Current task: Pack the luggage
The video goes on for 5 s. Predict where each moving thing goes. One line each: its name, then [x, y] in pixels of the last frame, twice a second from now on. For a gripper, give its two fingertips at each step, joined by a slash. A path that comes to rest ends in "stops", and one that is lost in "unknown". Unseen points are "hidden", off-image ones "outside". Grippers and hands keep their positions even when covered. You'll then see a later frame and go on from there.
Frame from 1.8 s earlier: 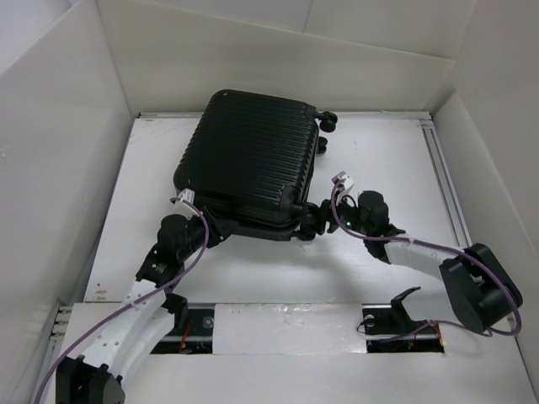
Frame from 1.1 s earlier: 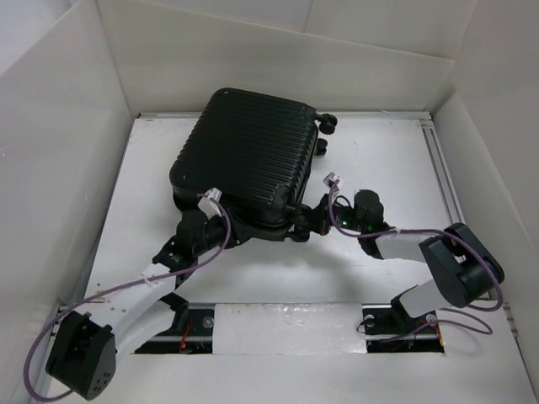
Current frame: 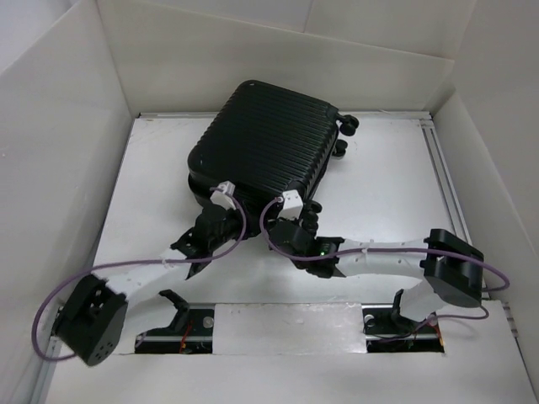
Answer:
black ribbed suitcase: [265, 158] [265, 159] [268, 162] [291, 172] [320, 183] [331, 187] stops
robot's left gripper: [258, 221]/[267, 220] [193, 187]/[217, 169] [153, 132]/[164, 120] [213, 187]/[215, 185] [256, 228]/[258, 226] [231, 139]/[252, 122] [233, 183]/[238, 178] [249, 202]/[257, 196] [259, 197]/[263, 195] [260, 196]/[264, 194] [260, 201]/[263, 199]
robot's right gripper: [267, 227]/[267, 227] [271, 230]/[271, 230] [281, 236]/[281, 236] [293, 242]/[293, 242] [273, 256]/[273, 256] [291, 260]/[291, 260] [293, 262]/[293, 262] [295, 262]/[295, 262] [291, 262]/[307, 253] [410, 153]/[424, 159] [385, 154]/[386, 154]

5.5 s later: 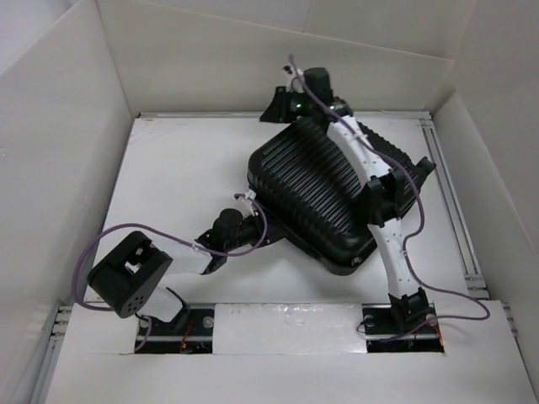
black ribbed suitcase: [335, 190] [335, 192] [335, 192] [291, 170] [264, 156] [264, 155] [264, 155] [263, 155] [269, 156] [277, 157] [279, 157]
robot's left gripper: [284, 234]/[287, 234] [282, 237]/[286, 237] [283, 238]/[286, 237] [270, 233]/[274, 231] [262, 217]/[264, 216] [259, 219]/[261, 218] [257, 223]/[259, 223] [257, 229]/[267, 227] [267, 226]/[274, 225] [282, 224]/[283, 224] [268, 215]/[277, 213]
robot's right gripper: [263, 118]/[267, 118] [364, 96]/[370, 96] [432, 204]/[432, 204] [370, 181]/[370, 181] [342, 183]/[350, 185] [336, 200]/[345, 199] [328, 193]/[337, 191] [329, 193]/[329, 193] [327, 207]/[327, 207] [309, 234]/[309, 234] [319, 213]/[327, 212]

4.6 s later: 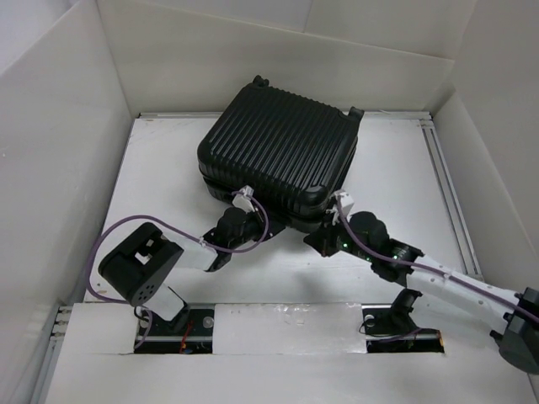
black ribbed suitcase: [279, 157] [279, 157] [279, 157] [278, 157] [278, 157] [278, 157] [278, 157] [278, 157] [277, 157] [280, 159] [301, 158]
robot's left gripper: [283, 224]/[284, 224] [262, 216]/[273, 212] [249, 214]/[260, 211] [252, 221]/[262, 218] [256, 223]/[265, 221] [258, 223]/[266, 221] [258, 221]/[266, 219] [256, 222]/[266, 220] [264, 224]/[274, 222] [262, 220]/[275, 217] [271, 217]/[277, 214]
robot's right gripper: [304, 238]/[304, 238] [328, 207]/[336, 206] [329, 206]/[340, 202] [323, 207]/[329, 203] [319, 210]/[326, 206] [328, 217]/[328, 217] [331, 223]/[341, 222] [319, 218]/[330, 216] [321, 217]/[321, 217] [320, 225]/[320, 225] [310, 232]/[310, 232]

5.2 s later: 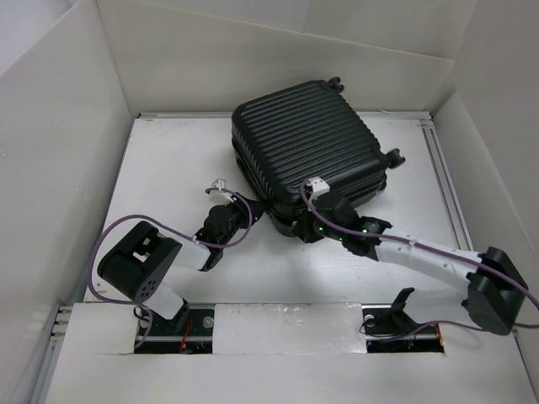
black ribbed suitcase: [310, 157] [327, 175] [334, 177] stops
robot's left gripper: [262, 206]/[267, 203] [254, 197]/[255, 196] [256, 212]/[264, 209] [262, 239]/[272, 241] [265, 232]/[273, 232] [269, 228]/[273, 228] [271, 222]/[273, 222] [244, 230]/[246, 229] [255, 235]/[265, 234] [269, 226]/[275, 226] [272, 219]/[274, 219]
robot's right gripper: [290, 232]/[290, 232] [259, 233]/[259, 233] [236, 254]/[253, 235] [294, 187]/[295, 186] [300, 195]/[301, 195] [298, 200]/[299, 200] [300, 198]/[300, 198] [314, 197]/[314, 197] [318, 197]/[318, 197] stops

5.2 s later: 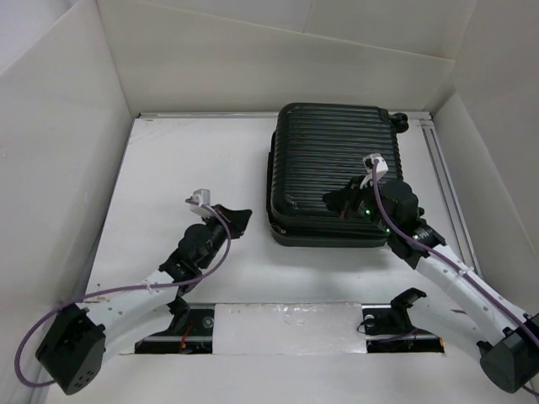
black ribbed suitcase: [337, 175] [337, 175] [331, 169] [262, 175] [250, 175] [250, 175] [248, 173] stops
robot's left gripper: [249, 210]/[250, 210] [251, 198]/[260, 195] [268, 195]/[273, 193] [265, 224]/[282, 225] [201, 174]/[227, 157] [150, 194]/[163, 172] [163, 194]/[172, 176] [170, 185]/[183, 172] [173, 196]/[190, 184] [180, 192]/[194, 188] [180, 176]/[193, 172]
robot's right gripper: [326, 196]/[326, 196] [358, 166]/[379, 170] [367, 130]/[383, 136] [263, 134]/[282, 125] [323, 200]/[327, 198] [322, 227]/[342, 220] [298, 215]/[316, 209] [302, 203]/[309, 199] [325, 200]/[337, 199] [327, 214]/[336, 212] [314, 219]/[323, 211]

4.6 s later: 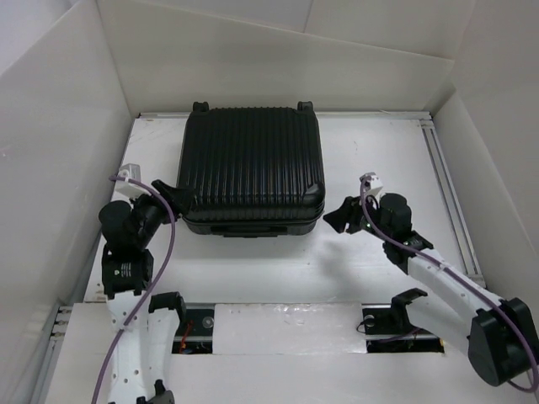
black ribbed suitcase: [251, 170] [250, 170] [249, 170] [248, 170] [248, 170] [248, 170] [248, 169] [248, 169] [252, 165] [266, 159] [270, 159]
robot's left gripper: [180, 192]/[193, 188] [179, 178]/[192, 174] [199, 205]/[204, 205] [212, 212]/[220, 213] [260, 115]/[271, 118] [279, 261]/[290, 265] [245, 240]/[262, 234] [241, 230]/[251, 224] [249, 226]/[256, 222] [262, 219]/[269, 215] [268, 221]/[275, 218]
robot's right gripper: [324, 215]/[333, 212] [313, 219]/[321, 210] [314, 218]/[318, 213] [318, 212]/[318, 212] [320, 209]/[320, 209] [325, 208]/[325, 208] [322, 211]/[322, 211] [322, 211]/[322, 211] [321, 214]/[321, 214] [303, 222]/[303, 222] [272, 219]/[272, 219]

